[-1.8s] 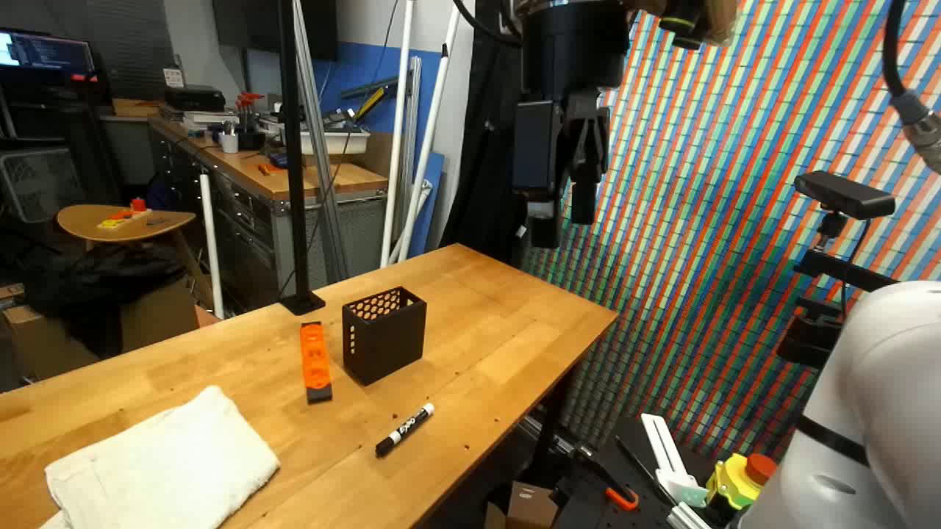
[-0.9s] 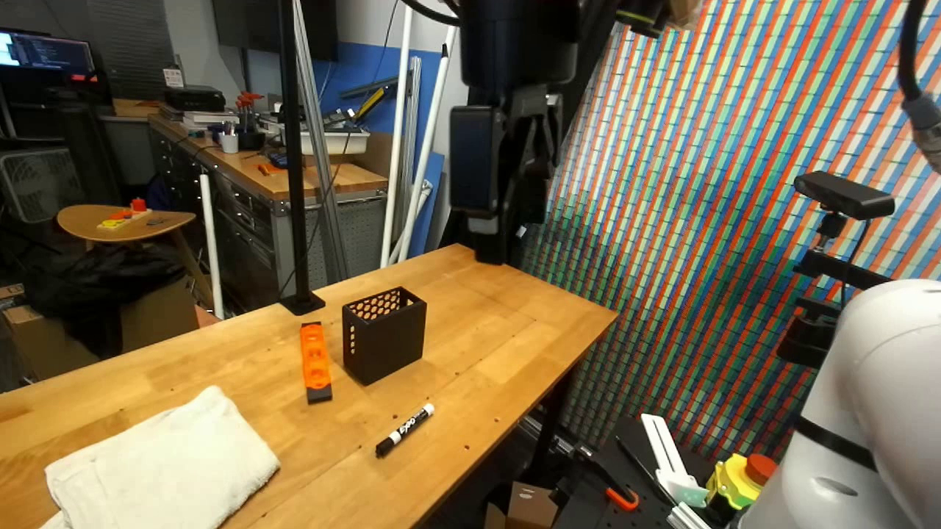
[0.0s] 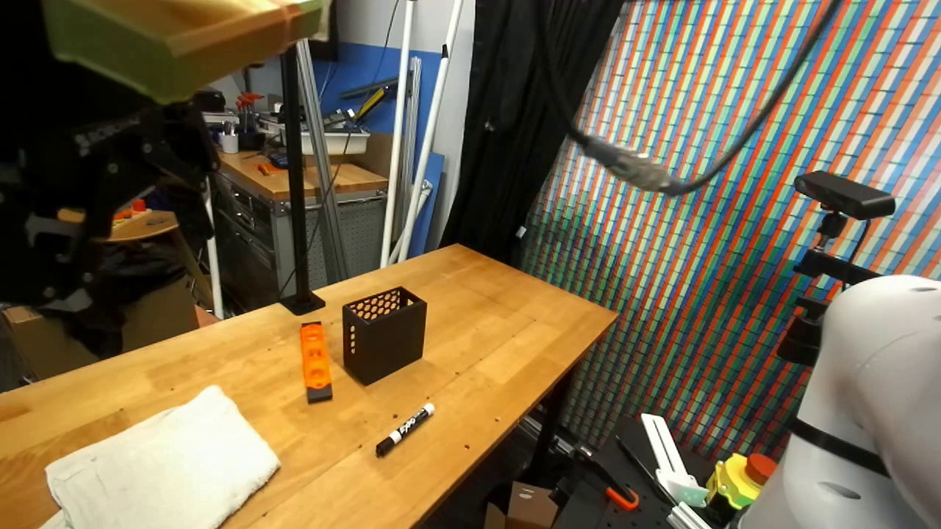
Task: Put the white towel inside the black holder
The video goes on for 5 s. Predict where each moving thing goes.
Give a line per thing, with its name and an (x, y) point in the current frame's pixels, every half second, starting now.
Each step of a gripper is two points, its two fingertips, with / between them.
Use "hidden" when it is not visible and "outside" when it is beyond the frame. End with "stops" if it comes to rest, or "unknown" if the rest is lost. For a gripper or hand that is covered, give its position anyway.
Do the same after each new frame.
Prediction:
white towel: (162, 469) (162, 469) (162, 469) (162, 469) (162, 469) (159, 470) (151, 473) (146, 478) (177, 417) (234, 323) (319, 251)
gripper: (198, 232)/(115, 312) (93, 309)/(19, 391) (96, 350)/(48, 422) (141, 387)/(121, 449) (172, 418)/(165, 475) (174, 453)/(172, 504) (163, 468)/(162, 488) (157, 457)/(156, 469) (178, 397)/(176, 408) (251, 282)/(250, 290) (335, 218)/(334, 224)

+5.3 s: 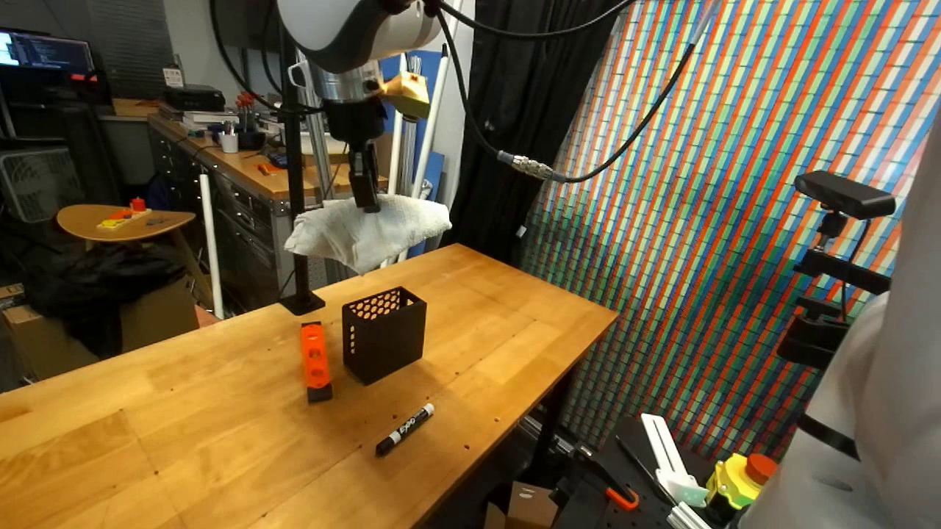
white towel: (368, 231) (380, 228) (381, 239) (394, 259) (380, 284) (374, 296) (383, 312) stops
gripper: (375, 210)/(375, 215) (392, 208)/(390, 213) (392, 220)/(388, 225) (411, 242)/(406, 246) (398, 269)/(392, 272) (388, 282)/(381, 286) (395, 309)/(388, 312) (385, 309)/(379, 313) stops

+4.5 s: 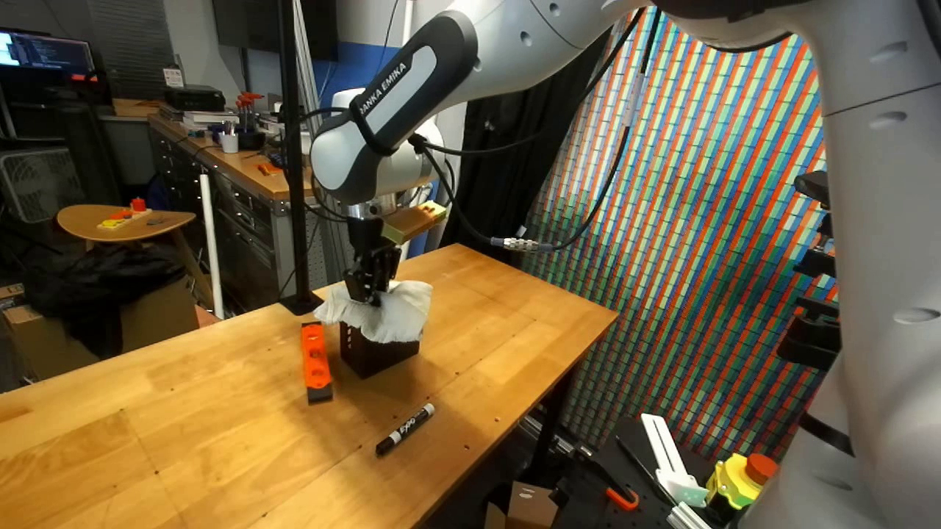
gripper: (383, 304)/(378, 308) (382, 306)/(377, 310) (383, 314)/(373, 323) (394, 292)/(372, 315) (396, 242)/(375, 266) (381, 241)/(372, 252) (376, 264)/(376, 264) (387, 273)/(387, 273) (383, 297)/(383, 297) (382, 320)/(381, 320) (379, 334)/(379, 334)

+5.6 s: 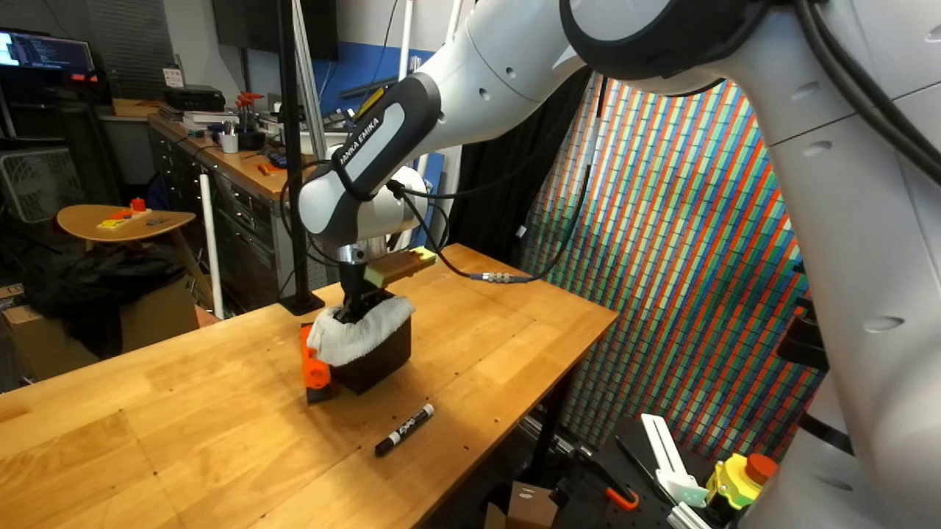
gripper: (372, 350)/(372, 351) (359, 364)/(359, 364) (371, 309)/(371, 309) (385, 248)/(384, 248) (415, 266)/(414, 267) (427, 297)/(427, 297) (425, 317)/(425, 317) (405, 333)/(405, 333) (400, 336)/(400, 337) (388, 319)/(388, 319) (375, 310)/(375, 310)

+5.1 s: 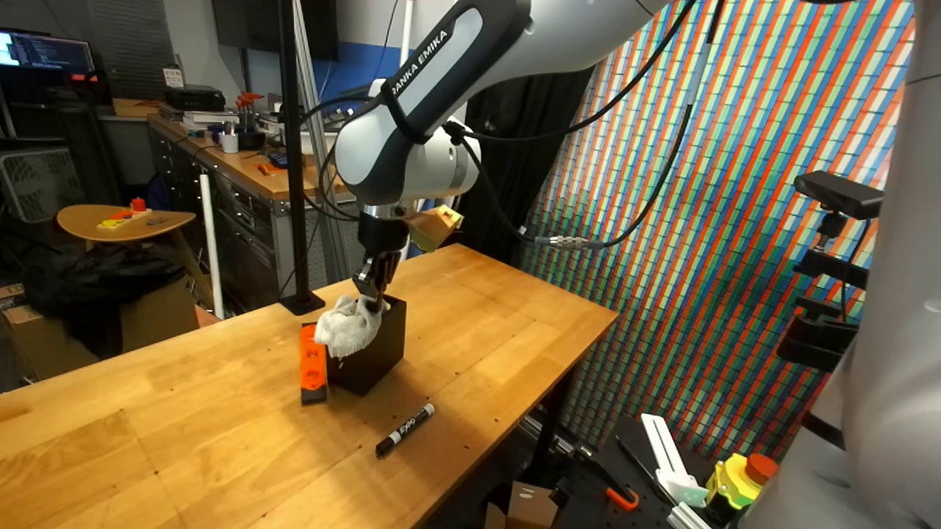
white towel: (350, 326) (347, 325) (344, 323) (342, 322) (343, 324) (350, 334) (363, 351) (379, 355) stops
black perforated holder: (365, 344) (364, 343) (362, 342) (360, 340) (361, 339) (364, 346) (372, 359) (388, 364) stops
gripper: (375, 310)/(374, 310) (360, 314)/(360, 315) (347, 308)/(346, 308) (351, 309)/(351, 309) (358, 314)/(358, 314) (361, 340)/(361, 340) (376, 362)/(376, 363) (398, 364)/(398, 364) (395, 292)/(395, 293) (387, 247)/(387, 248) (385, 269)/(384, 269)

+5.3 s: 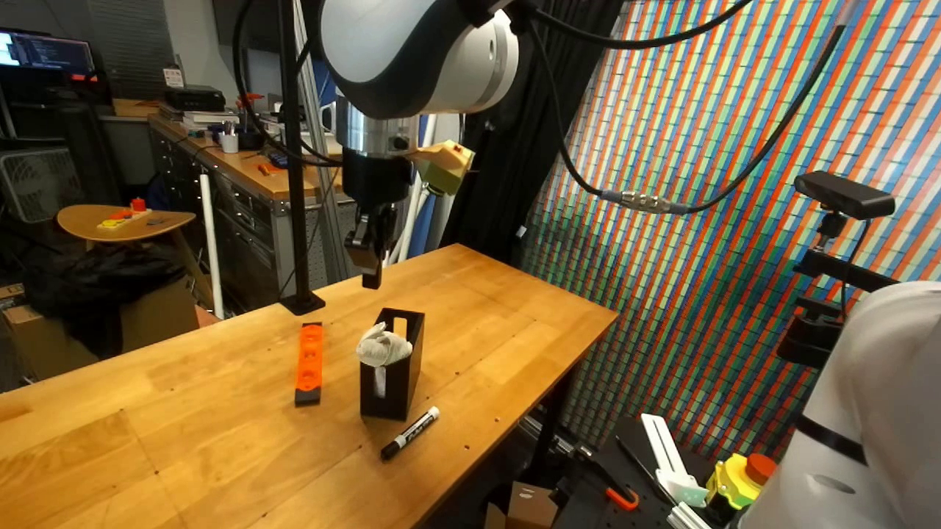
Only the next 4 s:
gripper: (373, 285)/(373, 285) (373, 311)/(372, 312) (376, 338)/(375, 338) (380, 360)/(380, 361) (394, 363)/(394, 364) (387, 353)/(387, 353) (382, 339)/(382, 340) stops

